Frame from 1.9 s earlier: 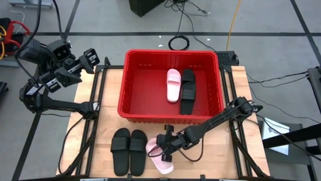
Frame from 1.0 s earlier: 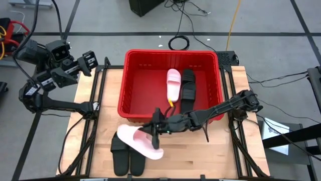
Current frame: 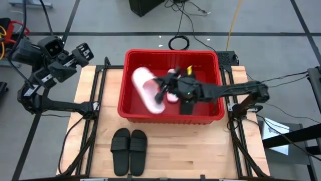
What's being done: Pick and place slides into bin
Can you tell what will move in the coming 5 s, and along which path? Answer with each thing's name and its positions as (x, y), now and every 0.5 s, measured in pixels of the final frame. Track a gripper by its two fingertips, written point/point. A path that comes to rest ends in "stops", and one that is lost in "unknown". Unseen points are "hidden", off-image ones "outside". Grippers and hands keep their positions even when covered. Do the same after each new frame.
pink slide sandal: (148, 90) (164, 87) (171, 88) (173, 92) (173, 94) (173, 96) (173, 97) (173, 99) stops
robot's left gripper: (90, 63)/(79, 70) (92, 49)/(84, 58) (92, 49)/(84, 57) (92, 51)/(83, 60) (92, 52)/(84, 60) (92, 53)/(83, 61) (93, 53)/(84, 62) (94, 54)/(85, 62) stops
robot's right gripper: (150, 78)/(150, 78) (174, 70)/(174, 70) (176, 77)/(176, 76) (175, 86)/(175, 86) (176, 82)/(176, 82) (176, 86)/(176, 86) (174, 90)/(174, 90) (175, 88)/(175, 87) (175, 92)/(175, 92) (173, 93)/(174, 91) (171, 97)/(174, 92)

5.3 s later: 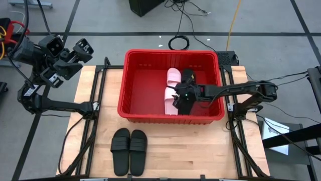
robot's left gripper: (93, 57)/(84, 65) (93, 57)/(84, 65) (88, 65)/(78, 74) (74, 77)/(61, 86) (75, 74)/(62, 83) (92, 110)/(77, 118) (117, 132)/(108, 141) (123, 148)/(118, 157) (122, 150)/(119, 158) (123, 150)/(120, 158) (123, 149)/(121, 157)
robot's right gripper: (171, 95)/(174, 89) (167, 87)/(171, 82) (163, 77)/(166, 74) (166, 73)/(166, 72) (166, 75)/(166, 73) (165, 79)/(165, 76) (162, 86)/(162, 83) (162, 95)/(161, 92) (161, 102)/(161, 98) (161, 104)/(161, 100) (161, 105)/(161, 101)

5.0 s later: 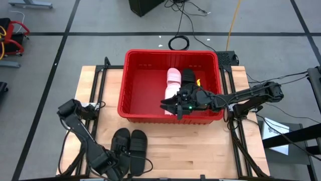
black slide sandal: (120, 152) (120, 152) (120, 152) (119, 149) (116, 153) (110, 160) (109, 152) (112, 132) (116, 112) (123, 95) (134, 79)
robot's left gripper: (123, 149)/(121, 157) (122, 146)/(120, 153) (123, 141)/(122, 148) (123, 139)/(122, 142) (119, 142)/(119, 142) (116, 148)/(116, 148) (113, 157)/(113, 157) (121, 142)/(121, 142) (125, 108)/(125, 108) (123, 72)/(123, 72) (138, 67)/(138, 68)
robot's right gripper: (161, 105)/(161, 101) (161, 105)/(161, 101) (161, 105)/(161, 101) (161, 105)/(161, 101) (161, 105)/(161, 101) (161, 104)/(161, 100) (161, 99)/(162, 95) (166, 88)/(166, 83) (174, 73)/(174, 68) (179, 63)/(179, 59) (182, 56)/(183, 52)

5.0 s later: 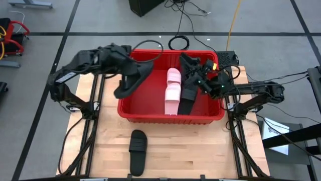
black slide sandal: (134, 79) (145, 80) (148, 81) (151, 81) (155, 84) (157, 83) (157, 84) (157, 85) (155, 85) stops
robot's left gripper: (138, 67)/(138, 68) (148, 70)/(148, 70) (151, 71)/(151, 72) (154, 72)/(154, 72) (158, 77)/(158, 78) (160, 74)/(160, 74) (160, 72)/(160, 75) (157, 75)/(157, 81) (154, 74)/(154, 80) (151, 75)/(151, 81) (156, 78)/(156, 84)
robot's right gripper: (182, 56)/(183, 52) (194, 48)/(197, 44) (194, 50)/(197, 46) (194, 50)/(197, 46) (193, 51)/(196, 47) (191, 52)/(194, 48) (191, 52)/(194, 48) (191, 52)/(194, 48) (191, 52)/(194, 49) (190, 56)/(192, 52) (190, 57)/(191, 53)

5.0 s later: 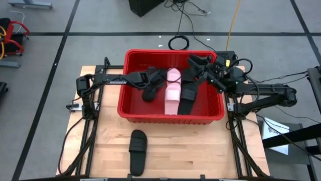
robot's left gripper: (156, 78)/(156, 84) (157, 76)/(157, 82) (157, 78)/(157, 83) (161, 78)/(162, 83) (164, 78)/(165, 84) (161, 78)/(161, 84) (158, 79)/(158, 84) (161, 76)/(162, 81) (163, 76)/(164, 81) (158, 77)/(158, 82) (161, 76)/(162, 81)
robot's right gripper: (190, 57)/(191, 53) (188, 60)/(190, 55) (188, 60)/(190, 55) (188, 60)/(189, 56) (187, 61)/(189, 56) (186, 61)/(188, 57) (185, 62)/(187, 58) stops

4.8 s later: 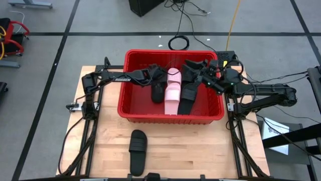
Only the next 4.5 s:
robot's left gripper: (160, 74)/(161, 80) (158, 77)/(159, 82) (158, 75)/(159, 81) (152, 67)/(154, 73) (146, 73)/(148, 80) (139, 92)/(139, 100) (135, 108)/(135, 116) (141, 129)/(139, 138) (133, 150)/(130, 158) (132, 153)/(129, 160)
robot's right gripper: (184, 63)/(186, 59) (184, 64)/(186, 59) (184, 64)/(186, 60) (185, 63)/(187, 58) (186, 62)/(187, 58) (185, 62)/(187, 58) (186, 60)/(188, 56) (184, 63)/(186, 59) (184, 66)/(184, 64) (177, 77)/(177, 75)

